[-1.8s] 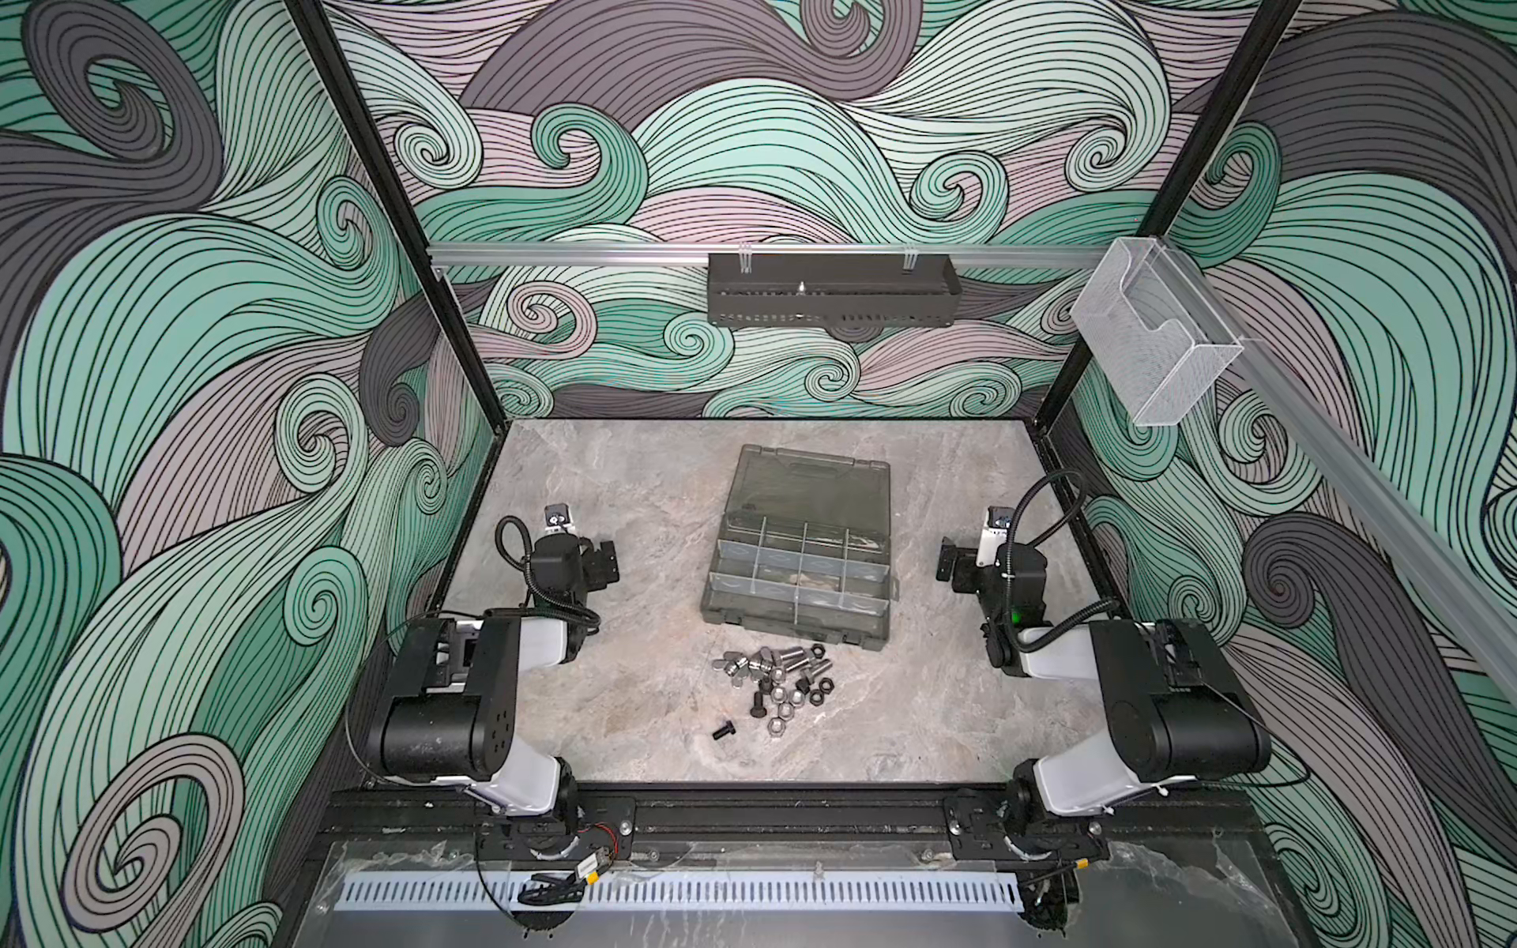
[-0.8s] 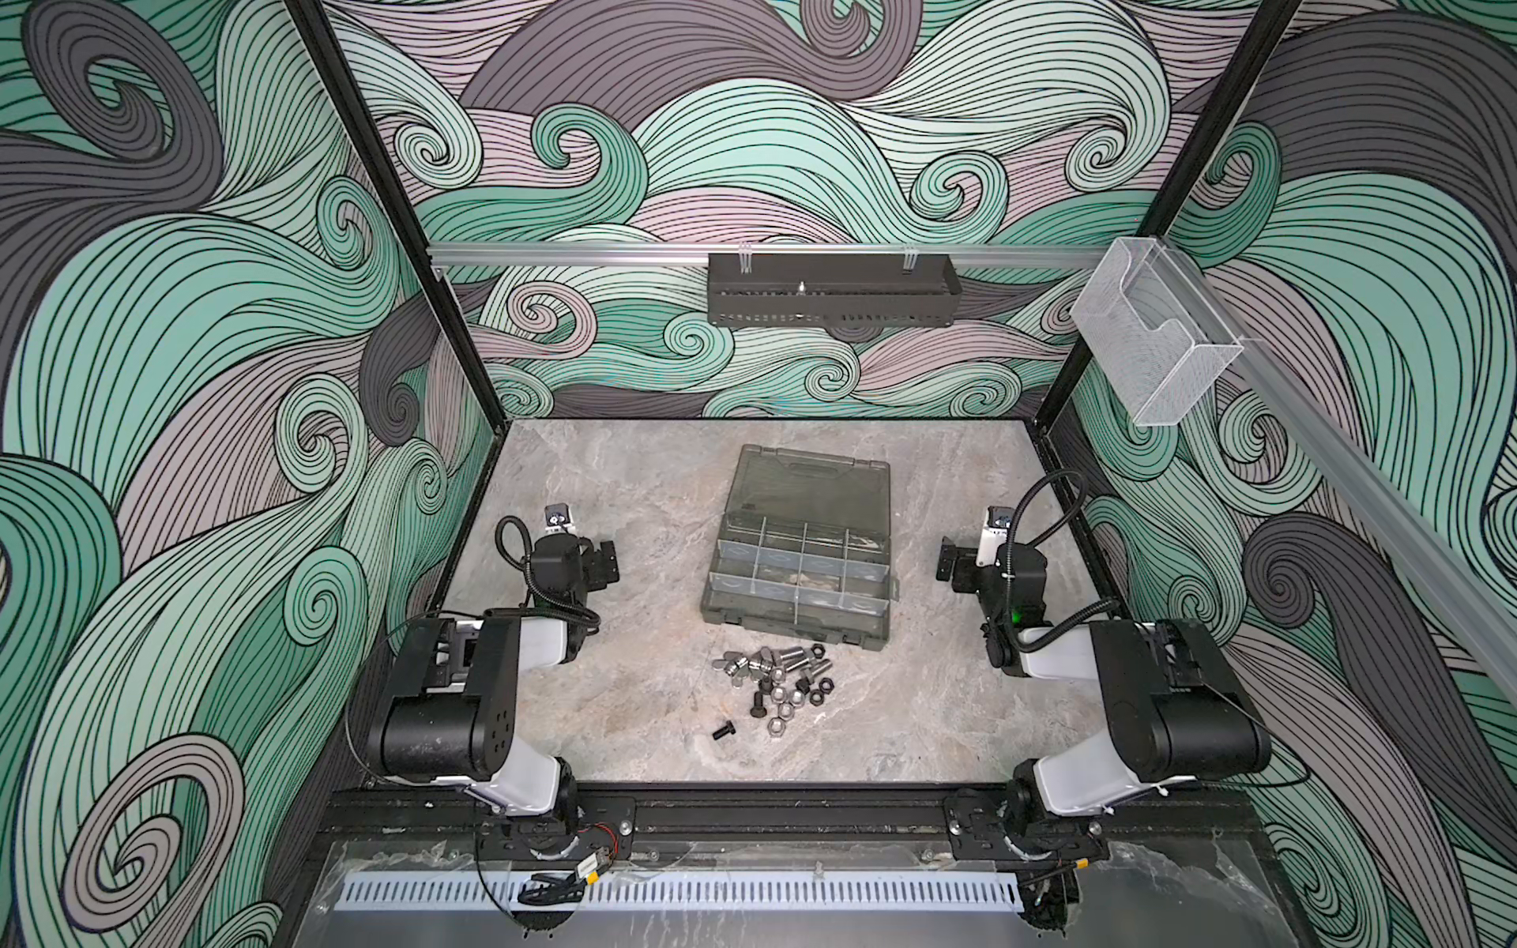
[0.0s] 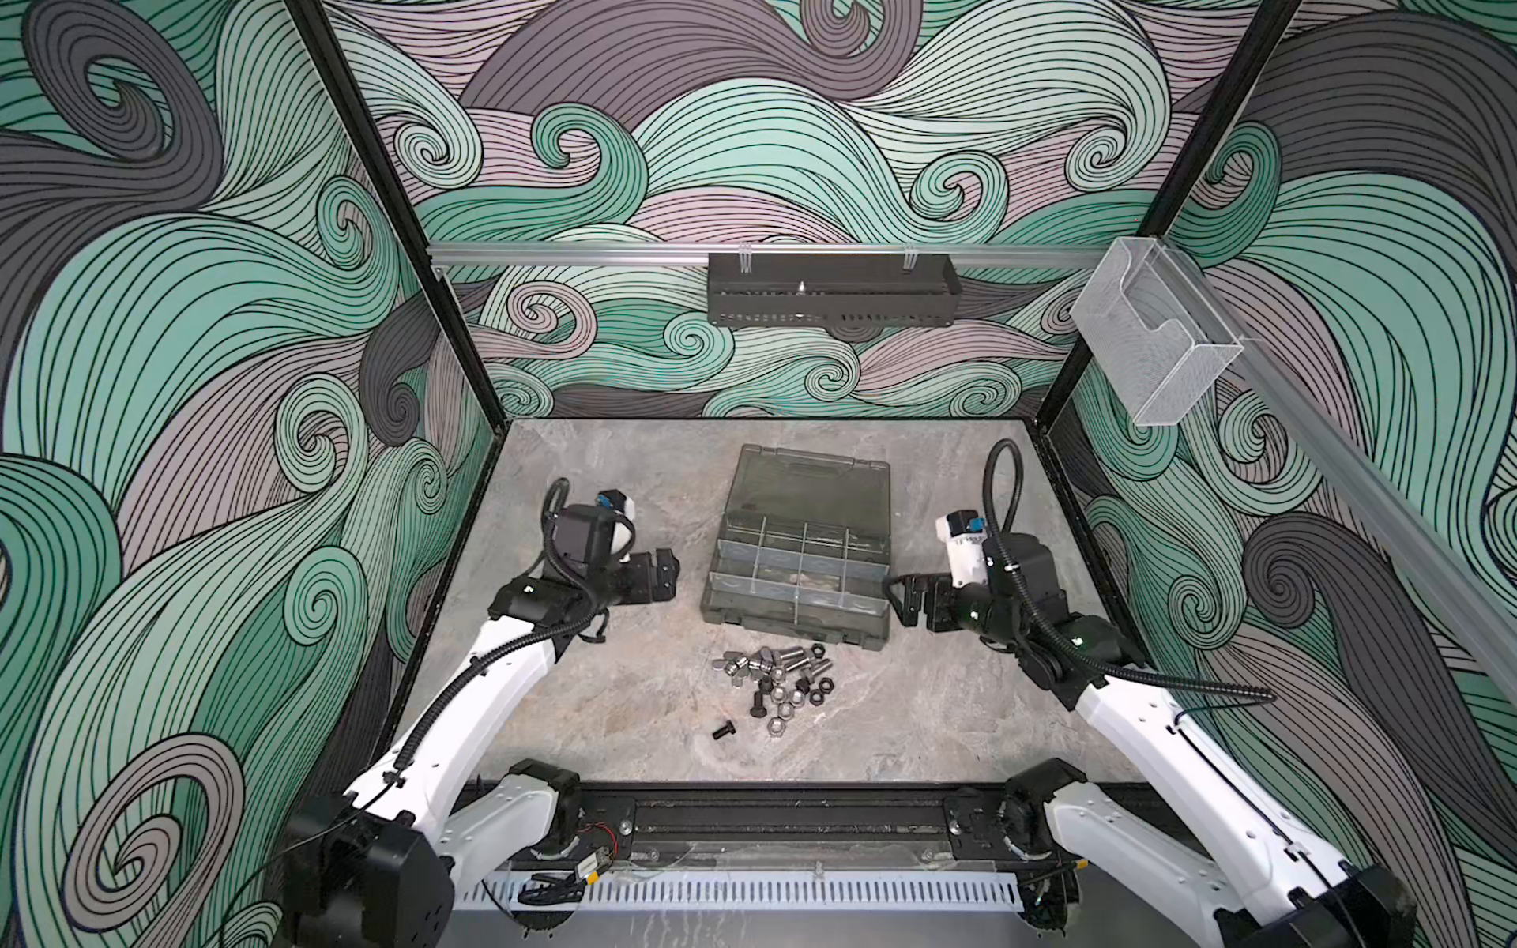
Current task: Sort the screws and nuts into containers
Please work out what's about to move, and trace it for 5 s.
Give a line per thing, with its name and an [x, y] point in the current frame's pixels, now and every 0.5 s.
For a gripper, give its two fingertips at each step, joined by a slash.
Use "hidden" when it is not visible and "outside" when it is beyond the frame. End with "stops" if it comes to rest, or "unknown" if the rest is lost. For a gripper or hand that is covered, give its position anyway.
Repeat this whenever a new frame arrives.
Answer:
robot's left gripper: [624, 572]/[679, 569] [675, 633]/[718, 637] [694, 670]/[725, 672] [709, 673]/[730, 673] [718, 668]/[733, 666] [717, 669]/[736, 666] [720, 670]/[737, 668] [707, 667]/[721, 666] [713, 662]/[724, 663] [707, 656]/[717, 658] [737, 601]/[746, 603]
robot's right gripper: [884, 587]/[937, 584] [873, 643]/[925, 642] [874, 652]/[926, 652] [875, 659]/[926, 660] [872, 653]/[919, 659] [873, 652]/[920, 659] [875, 656]/[922, 663] [876, 661]/[925, 668] stops

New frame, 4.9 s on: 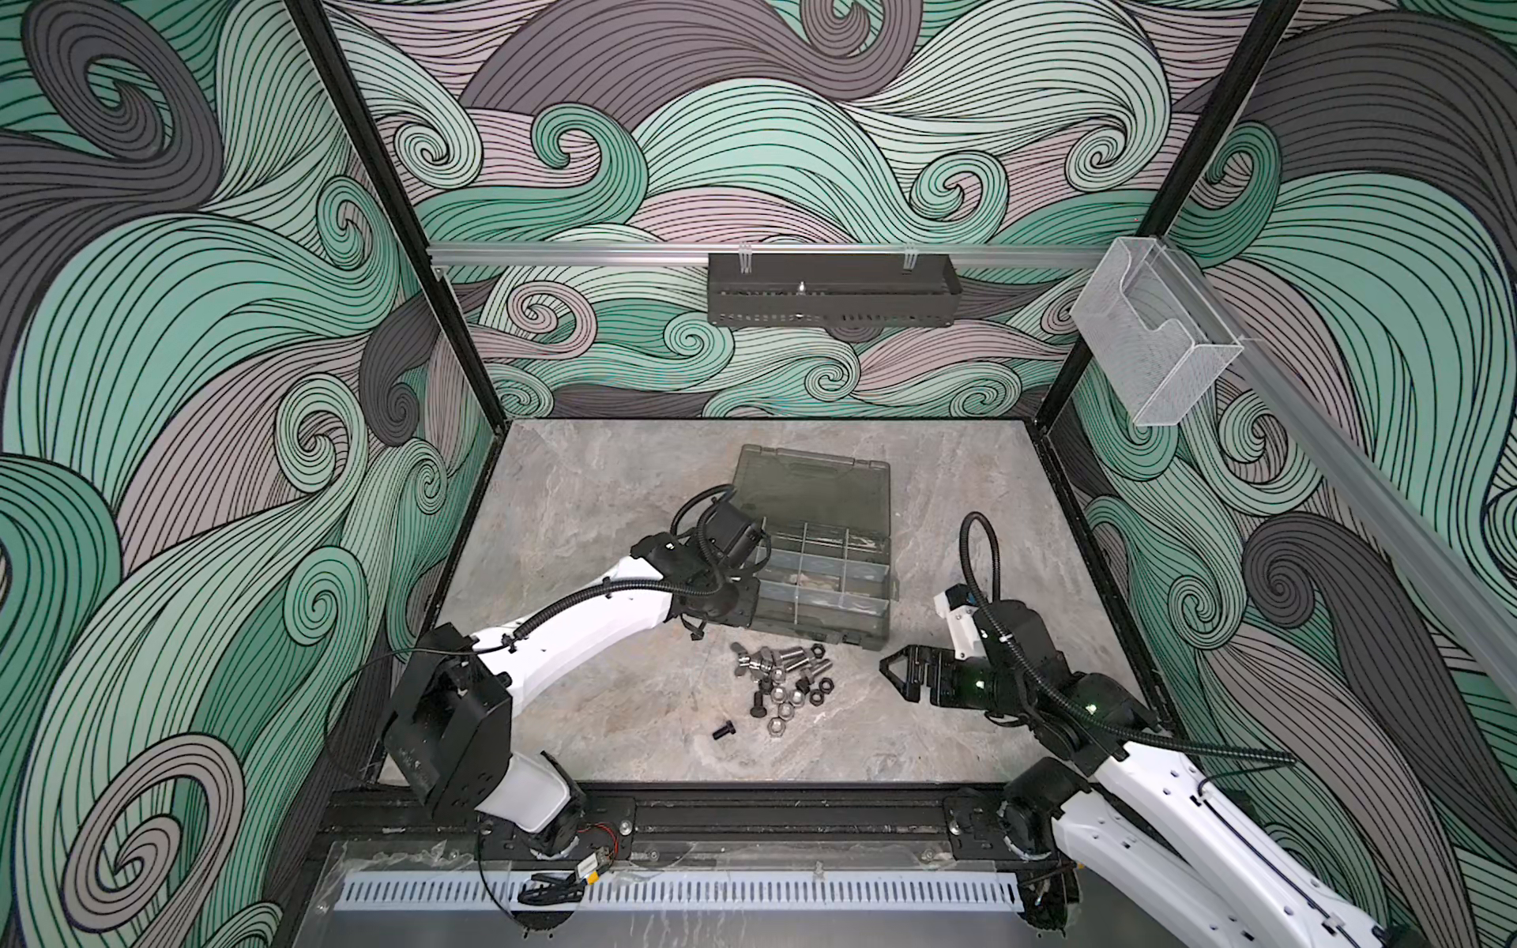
robot's left gripper: [734, 605]/[743, 607] [752, 601]/[761, 604] [748, 596]/[767, 602] [743, 597]/[762, 602] [721, 636]/[742, 639] [723, 658]/[747, 658] [726, 664]/[750, 662] [729, 664]/[753, 661] [735, 660]/[752, 658] [734, 663]/[742, 662] [745, 613]/[754, 614]

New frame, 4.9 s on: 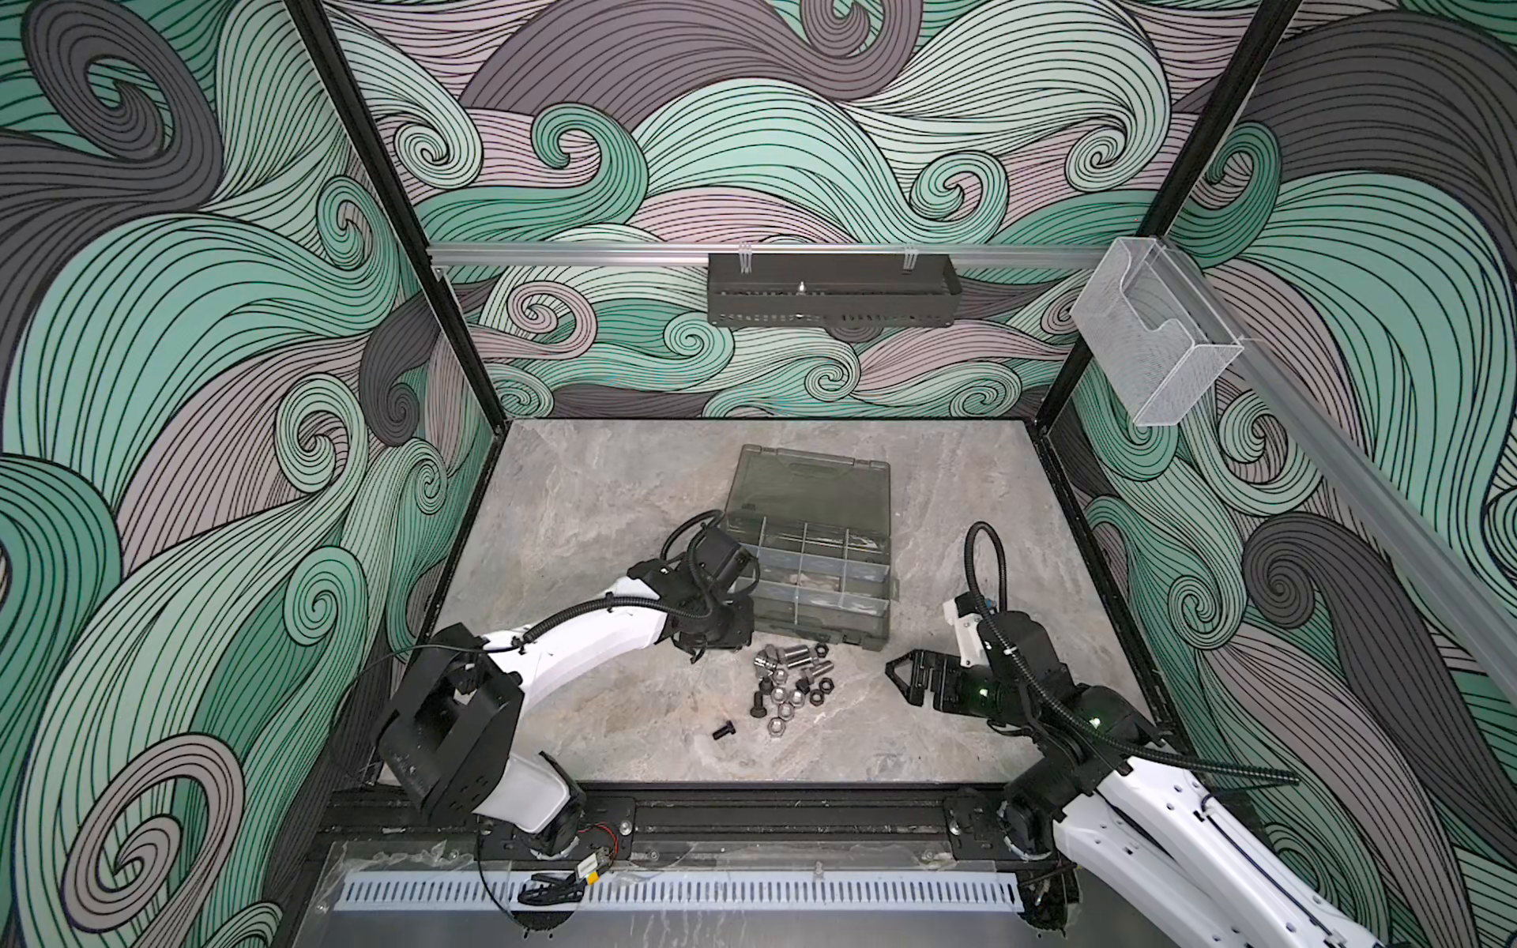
robot's left gripper: [739, 634]/[747, 634] [747, 598]/[755, 599] [743, 595]/[762, 596] [744, 594]/[763, 595] [737, 611]/[756, 611] [738, 634]/[758, 634] [748, 653]/[768, 655] [749, 663]/[768, 666] [752, 657]/[765, 660] [746, 660]/[755, 662] [736, 664]/[744, 666]

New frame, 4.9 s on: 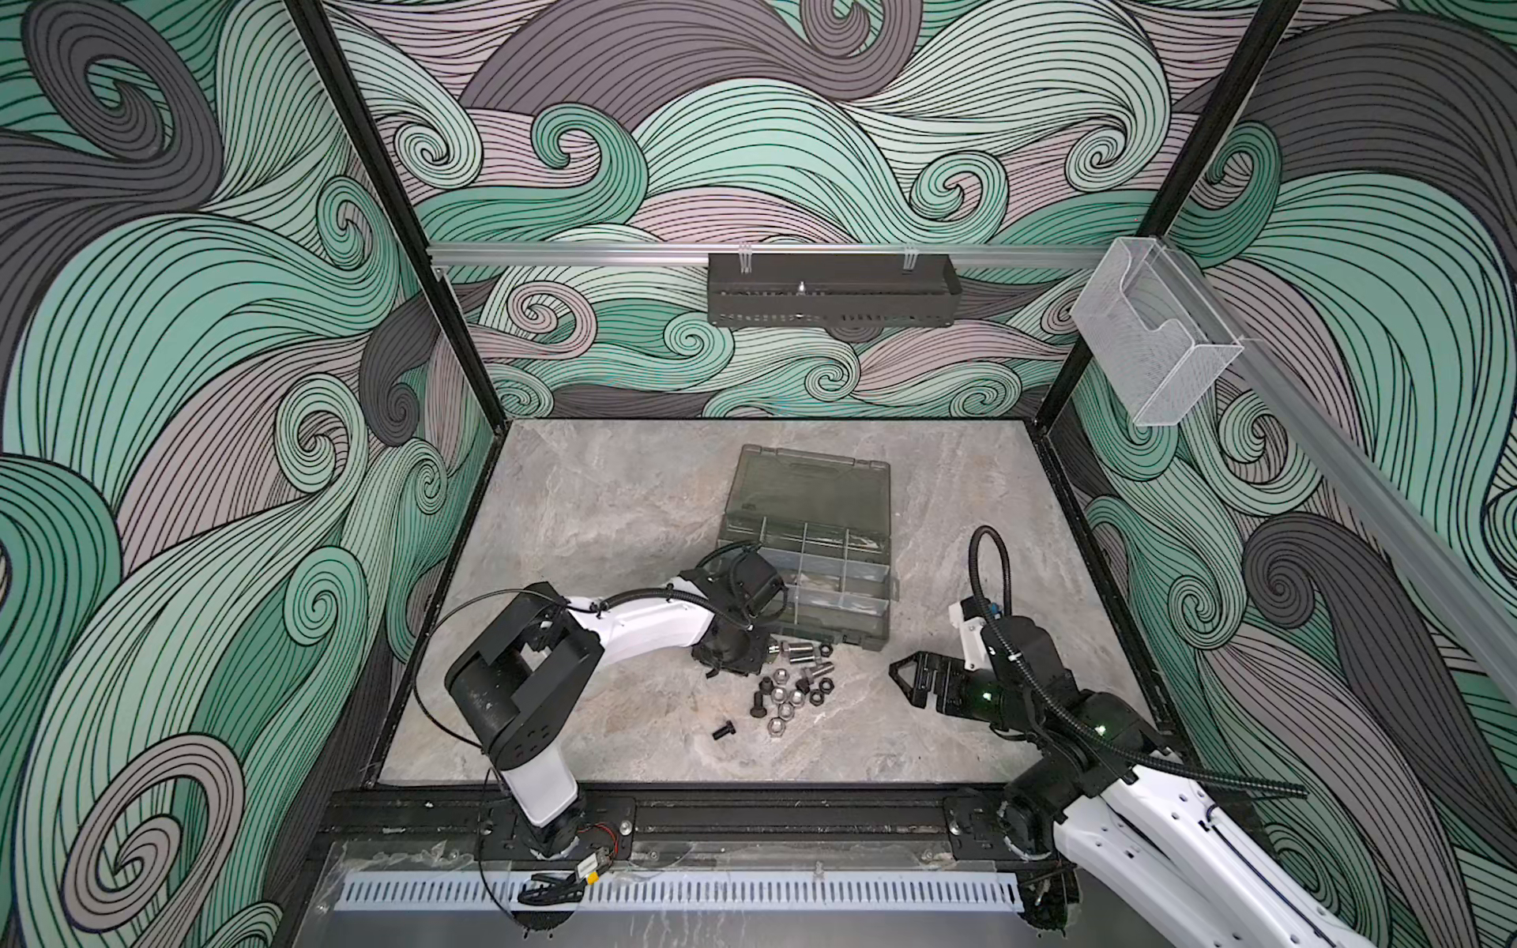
robot's left gripper: [738, 664]/[747, 666] [744, 633]/[753, 635] [750, 607]/[757, 609] [744, 601]/[765, 608] [741, 603]/[762, 609] [735, 623]/[759, 627] [748, 647]/[775, 650] [750, 653]/[777, 656] [756, 647]/[782, 650] [758, 647]/[774, 649] [750, 659]/[758, 660]

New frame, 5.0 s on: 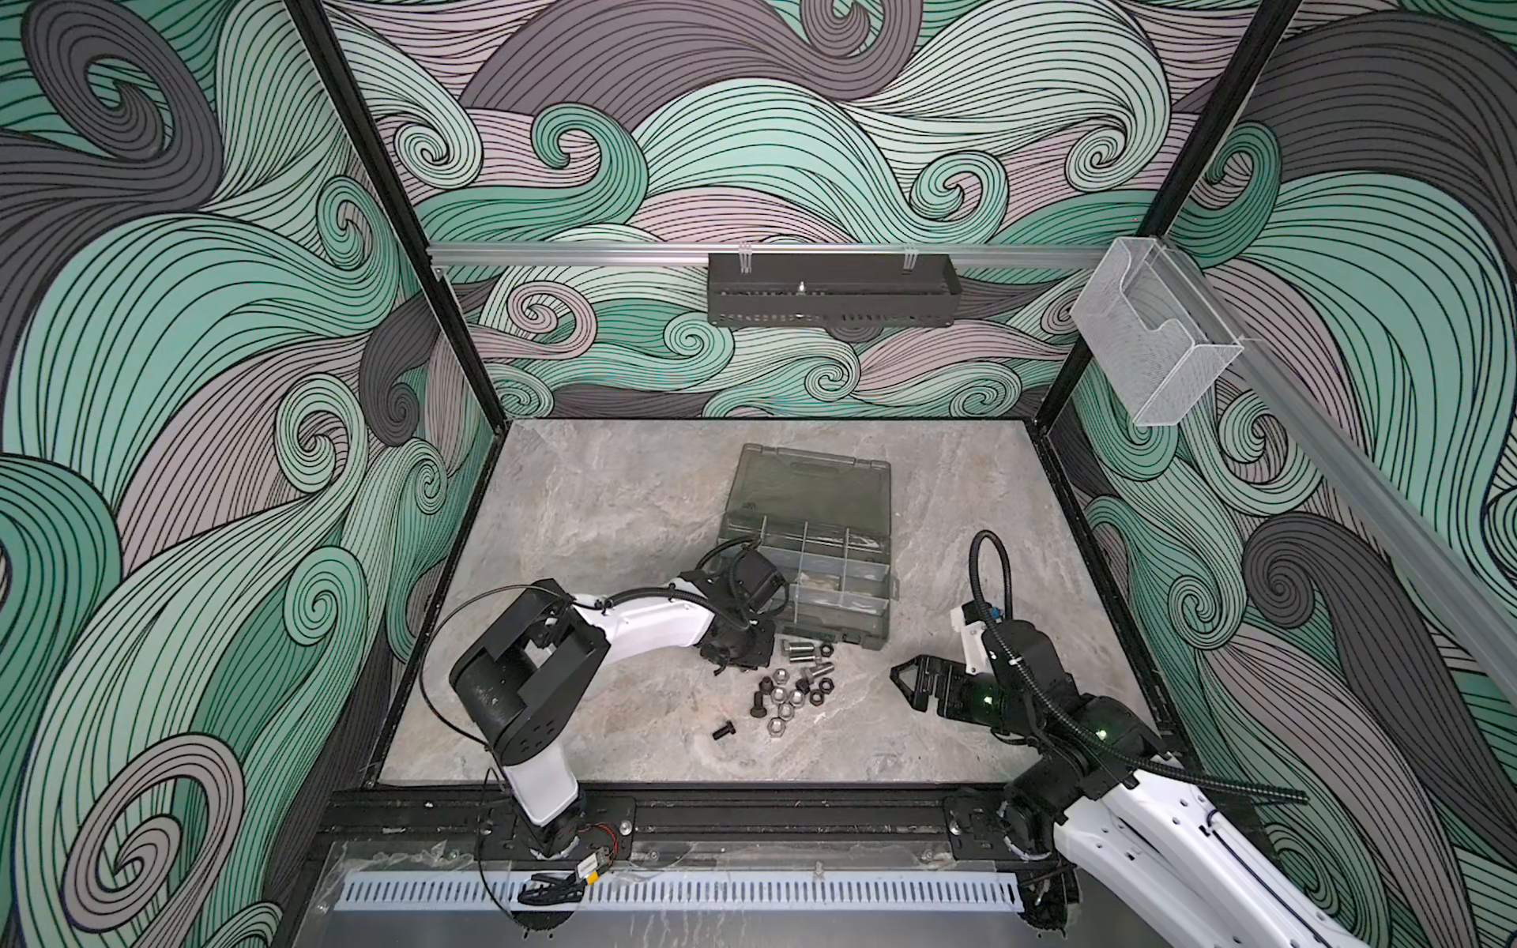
robot's left gripper: [750, 659]/[758, 660] [741, 618]/[749, 620] [720, 602]/[729, 603] [714, 597]/[736, 600] [713, 594]/[736, 596] [705, 601]/[727, 602] [682, 617]/[705, 616] [665, 624]/[689, 621] [657, 635]/[681, 632] [650, 641]/[674, 637] [640, 647]/[665, 642]
robot's right gripper: [892, 675]/[942, 686] [892, 675]/[942, 686] [895, 677]/[945, 689] [895, 677]/[945, 689] [895, 677]/[945, 690] [893, 682]/[945, 694] [886, 685]/[937, 691] [865, 685]/[913, 680] [839, 685]/[880, 673] [812, 677]/[847, 664] [774, 687]/[802, 672]

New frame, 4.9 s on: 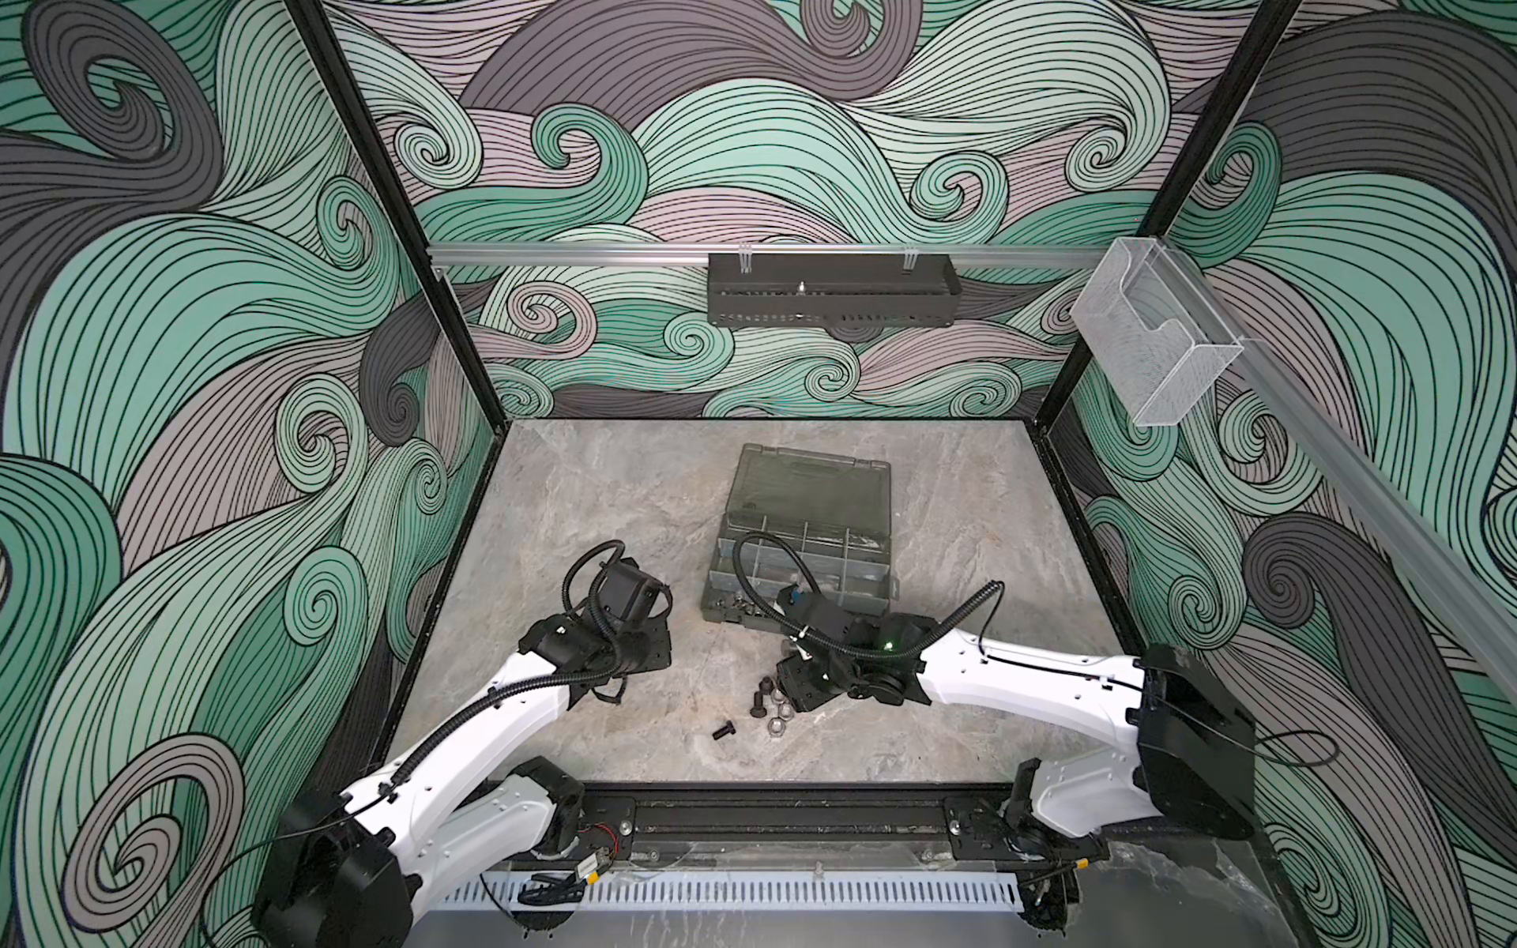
robot's right gripper: [779, 685]/[808, 670] [758, 687]/[784, 673] [757, 688]/[778, 675] [758, 688]/[773, 678] [762, 688]/[775, 681] [760, 686]/[771, 679] [762, 683]/[768, 679] [787, 615]/[794, 611] [823, 608]/[831, 605] stops

